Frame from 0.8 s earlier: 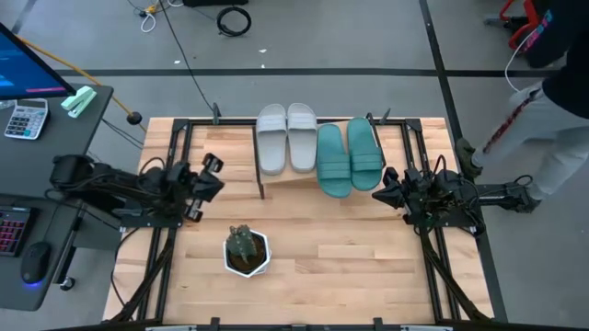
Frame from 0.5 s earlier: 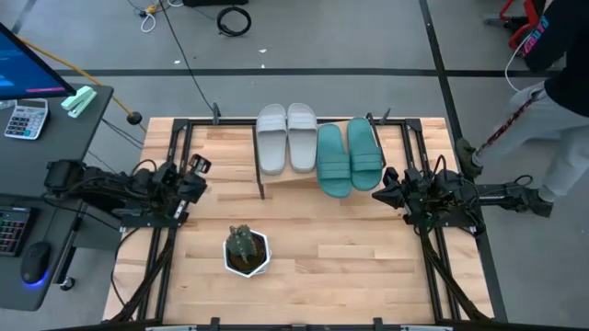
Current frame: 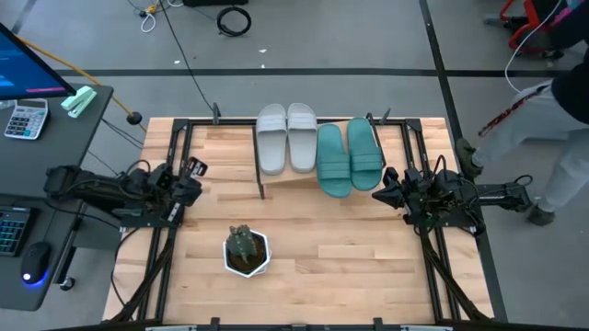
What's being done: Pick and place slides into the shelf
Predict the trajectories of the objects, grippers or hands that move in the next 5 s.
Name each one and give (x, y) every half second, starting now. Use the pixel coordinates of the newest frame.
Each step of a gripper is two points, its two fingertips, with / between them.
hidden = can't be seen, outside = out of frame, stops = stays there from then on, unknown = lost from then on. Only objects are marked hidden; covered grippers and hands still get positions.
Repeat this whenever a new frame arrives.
robot's left gripper: (201, 191)/(201, 191) (197, 189)/(197, 189) (204, 190)/(204, 190) (217, 193)/(217, 193) (228, 193)/(228, 193) stops

